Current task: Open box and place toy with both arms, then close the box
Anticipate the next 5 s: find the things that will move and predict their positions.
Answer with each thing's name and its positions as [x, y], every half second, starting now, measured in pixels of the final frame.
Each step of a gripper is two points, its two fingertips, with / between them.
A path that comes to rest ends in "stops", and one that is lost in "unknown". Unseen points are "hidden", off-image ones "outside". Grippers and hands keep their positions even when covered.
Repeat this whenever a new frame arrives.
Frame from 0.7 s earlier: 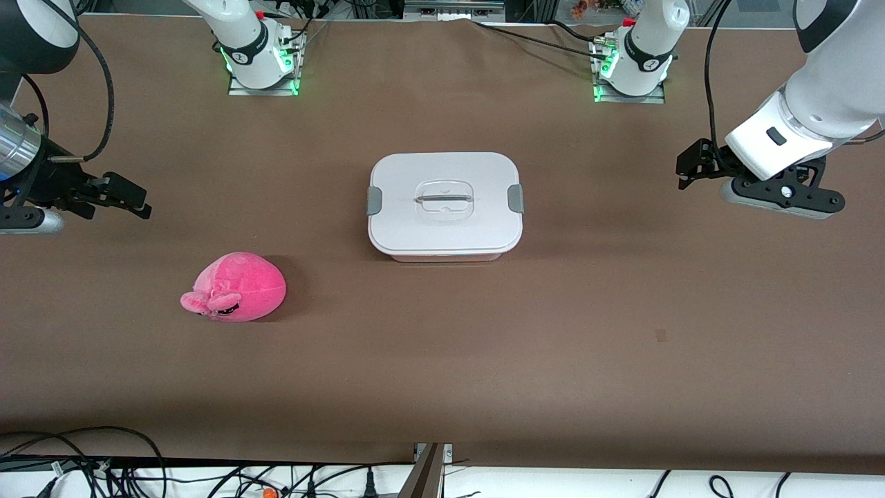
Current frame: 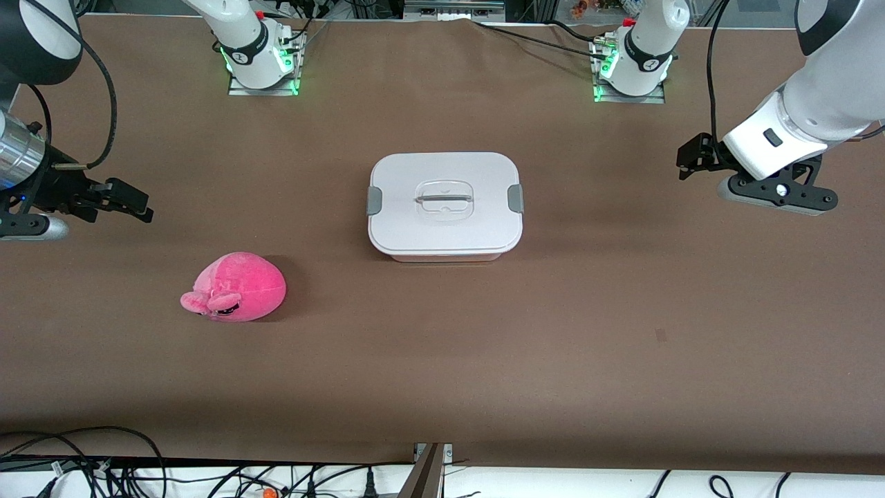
white box lid with handle: [444, 203] [444, 203] [444, 203] [444, 203] [444, 203] [444, 203] [497, 182] [560, 158] [593, 162] [626, 166] [651, 169]
pink plush toy: [236, 286] [236, 286] [236, 286] [236, 286] [236, 286] [235, 289] [235, 280] [237, 269] [296, 241] [355, 214] [403, 196]
robot's left gripper: [683, 175]/[739, 186] [641, 153]/[686, 184] [560, 150]/[578, 193] [454, 159]/[455, 199] [447, 176]/[447, 205] [445, 196]/[445, 199] [458, 178]/[458, 181] [560, 150]/[561, 154] [642, 162]/[643, 166] stops
robot's right gripper: [97, 217]/[148, 218] [106, 217]/[157, 217] [145, 247]/[191, 248] [197, 282]/[238, 280] [208, 289]/[241, 288] [217, 291]/[221, 290] [210, 294]/[213, 294] [215, 272]/[219, 271] [313, 244]/[315, 241] [403, 182]/[404, 179] [412, 183]/[413, 181]

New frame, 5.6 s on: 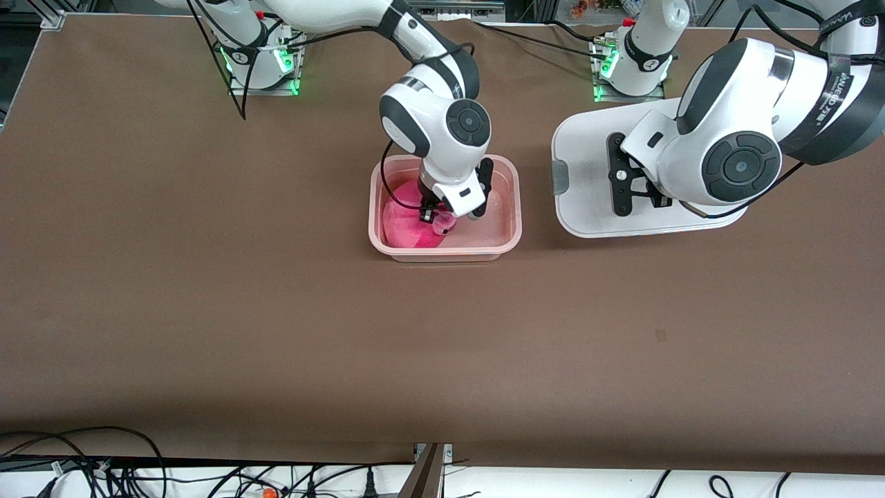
white box lid with handle: [650, 167] [650, 167] [639, 164] [562, 174] [474, 193] [444, 203] stops
pink plush toy: [418, 216] [428, 214] [447, 215] [455, 216] hidden hidden hidden hidden hidden hidden hidden
robot's left gripper: [647, 166]/[647, 170] [646, 166]/[647, 169] [645, 164]/[645, 168] [578, 163]/[578, 167] [458, 183]/[458, 187] [442, 195]/[442, 198] [446, 195]/[446, 198] [446, 196]/[446, 199] [445, 197]/[446, 200] [448, 177]/[455, 201] [538, 162]/[569, 201]
robot's right gripper: [423, 214]/[426, 203] [432, 234]/[443, 200] [361, 260]/[386, 224] [218, 258]/[265, 225] [147, 218]/[201, 191] [126, 150]/[181, 140] [124, 144]/[180, 137] [114, 148]/[170, 142] [117, 161]/[173, 155] [126, 167]/[180, 161] [76, 122]/[136, 118]

